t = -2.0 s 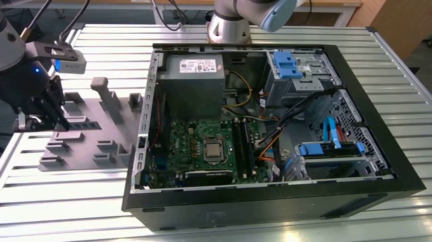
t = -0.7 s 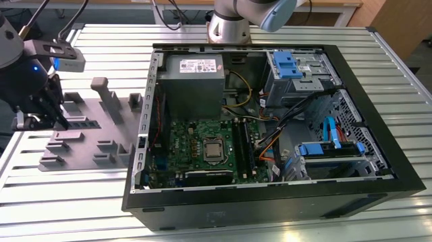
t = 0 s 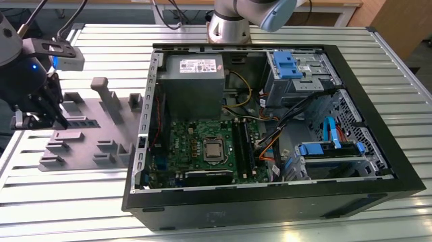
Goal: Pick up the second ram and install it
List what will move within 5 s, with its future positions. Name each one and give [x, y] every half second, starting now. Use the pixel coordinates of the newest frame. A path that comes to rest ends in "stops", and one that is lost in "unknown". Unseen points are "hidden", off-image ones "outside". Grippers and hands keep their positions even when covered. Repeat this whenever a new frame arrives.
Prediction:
RAM stick: [66, 125] [65, 124] [65, 123] [64, 123] [64, 122] [63, 122] [62, 121] stops

